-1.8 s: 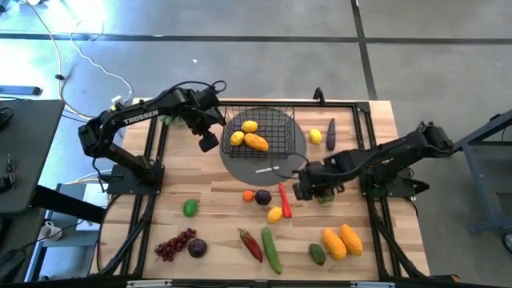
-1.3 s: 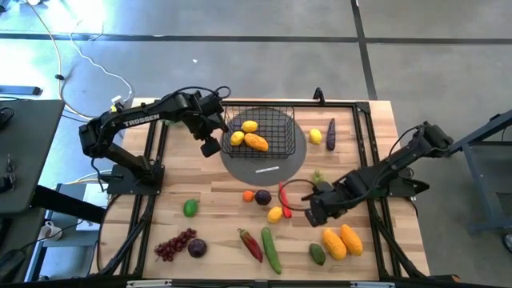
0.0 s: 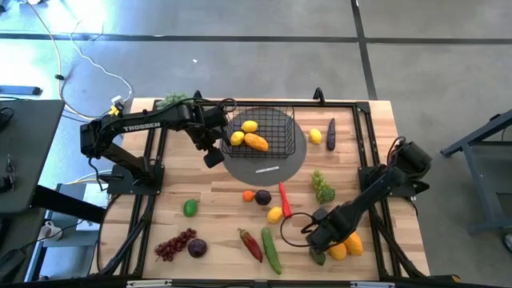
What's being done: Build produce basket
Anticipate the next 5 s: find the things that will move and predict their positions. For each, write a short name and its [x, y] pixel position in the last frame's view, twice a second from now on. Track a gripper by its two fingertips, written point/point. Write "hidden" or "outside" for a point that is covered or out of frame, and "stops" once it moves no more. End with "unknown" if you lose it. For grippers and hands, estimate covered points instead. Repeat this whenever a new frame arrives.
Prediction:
orange mango: [334, 244] [334, 244] [329, 235] [304, 194] [279, 153] [281, 117] [279, 123] [277, 130] [280, 133] stops
robot's left gripper: [213, 151]/[217, 160] [212, 147]/[217, 157] [211, 139]/[215, 150] [208, 125]/[212, 135] [212, 110]/[217, 121] [214, 106]/[221, 115] [212, 97]/[221, 105] [212, 97]/[221, 105] [213, 99]/[222, 106] [213, 99]/[222, 107] [213, 105]/[221, 113]
robot's right gripper: [324, 244]/[336, 235] [326, 242]/[332, 237] [322, 230]/[330, 227] [301, 195]/[309, 194] [277, 147]/[283, 147] [278, 114]/[284, 111] [272, 122]/[277, 118] [272, 130]/[277, 125] [275, 133]/[281, 128] [276, 129]/[285, 123] [277, 122]/[285, 116]

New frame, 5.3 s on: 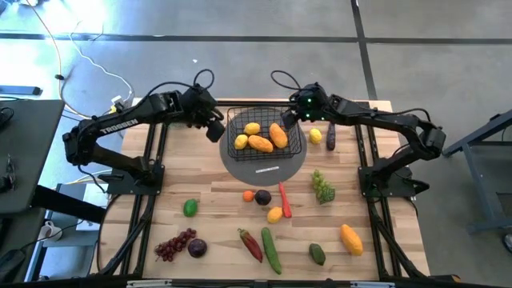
green lime: [190, 208] [190, 208] [190, 208] [190, 208] hidden hidden hidden hidden hidden [210, 168] [222, 151]
robot's left gripper: [214, 118]/[222, 126] [202, 145]/[211, 154] [190, 165]/[200, 173] [181, 184]/[192, 191] [179, 198]/[191, 201] [181, 202]/[194, 204] [183, 205]/[195, 206] [183, 207]/[195, 209] [187, 207]/[196, 209] [203, 180]/[210, 183] [222, 153]/[228, 157]
robot's right gripper: [280, 114]/[289, 109] [281, 112]/[290, 107] [279, 121]/[287, 115] [277, 142]/[285, 135] [276, 149]/[284, 141] [277, 150]/[284, 142] [277, 150]/[284, 142] [277, 151]/[284, 142] [277, 151]/[284, 143] [277, 149]/[285, 142] [276, 137]/[285, 130]

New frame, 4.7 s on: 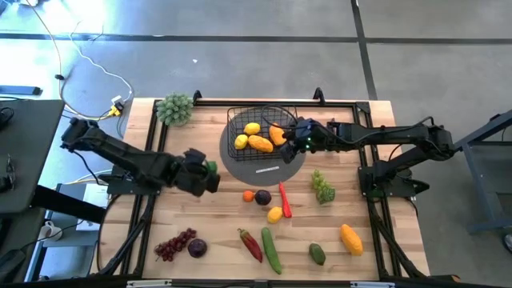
green lime: [210, 168] [230, 140] [235, 129] [241, 119] [242, 119] [242, 122] [241, 125] stops
robot's left gripper: [208, 169]/[215, 172] [229, 139]/[235, 143] [232, 109]/[237, 114] [240, 115]/[245, 119] [240, 120]/[247, 125] [238, 118]/[246, 123] [239, 110]/[247, 117] [235, 104]/[242, 113] [225, 102]/[232, 111] [213, 107]/[220, 116] [212, 120]/[219, 131]
robot's right gripper: [277, 146]/[285, 139] [279, 130]/[288, 123] [287, 106]/[298, 101] [295, 97]/[306, 93] [297, 94]/[309, 91] [298, 95]/[309, 91] [296, 99]/[307, 95] [298, 106]/[309, 102] [299, 130]/[310, 127] [304, 157]/[314, 154] [311, 188]/[322, 184]

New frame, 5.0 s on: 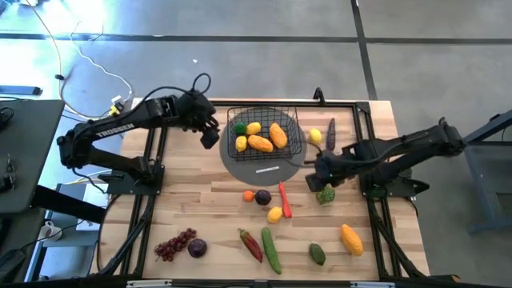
orange mango: [351, 240] [351, 240] [351, 240] [351, 240] [351, 240] [352, 247] [354, 255] [350, 253] [332, 232] [307, 193] [293, 151]
robot's right gripper: [311, 188]/[322, 184] [330, 215]/[341, 210] [342, 230]/[355, 225] [343, 238]/[356, 232] [341, 239]/[354, 234] [339, 244]/[352, 239] [344, 253]/[353, 249] [338, 248]/[346, 245] [320, 228]/[329, 227] [298, 189]/[305, 188] [280, 145]/[286, 142]

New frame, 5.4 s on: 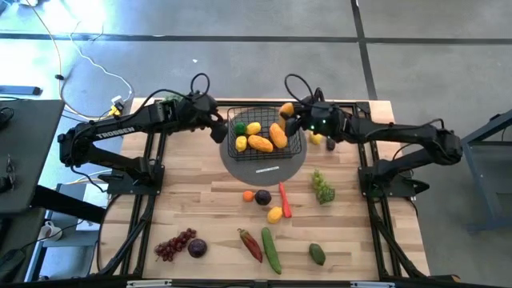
orange mango: [286, 117] [281, 124] [279, 131] stops
robot's left gripper: [219, 111]/[227, 120] [215, 104]/[225, 113] [215, 106]/[225, 114] [219, 112]/[228, 121] [214, 110]/[226, 120] [208, 127]/[217, 139] [205, 159]/[210, 174] [198, 187]/[198, 205] [196, 214]/[191, 232] [197, 231]/[191, 249] [199, 235]/[193, 253]
robot's right gripper: [281, 113]/[287, 110] [274, 122]/[280, 118] [270, 132]/[278, 127] [272, 126]/[281, 121] [275, 120]/[284, 115] [278, 114]/[286, 108] [276, 123]/[284, 117] [271, 142]/[278, 135] [270, 152]/[278, 144] [273, 155]/[281, 147] [274, 156]/[282, 148]

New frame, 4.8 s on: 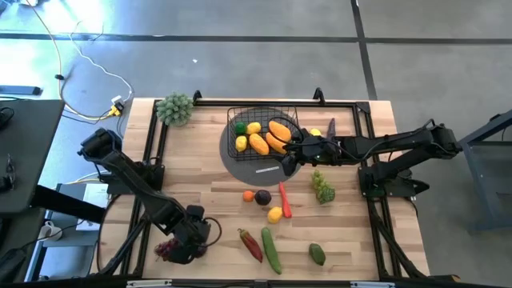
round purple fruit: [198, 248] hidden hidden hidden [218, 222] [230, 192] [243, 156] [248, 134] [249, 137] [246, 144] [244, 150]
robot's left gripper: [199, 234]/[193, 251] [200, 239]/[193, 256] [202, 239]/[196, 256] [202, 241]/[198, 252] [212, 222]/[209, 233] [230, 188]/[229, 199] [242, 152]/[244, 162] [246, 128]/[249, 138] [247, 134]/[250, 143] [240, 138]/[244, 149] [238, 134]/[242, 147]
robot's right gripper: [274, 156]/[282, 148] [275, 157]/[282, 148] [275, 161]/[283, 152] [276, 164]/[283, 156] [276, 163]/[284, 154] [278, 148]/[288, 141] [284, 124]/[295, 119] [293, 108]/[305, 104] [304, 103]/[316, 100] [311, 121]/[323, 119] [311, 129]/[322, 127]

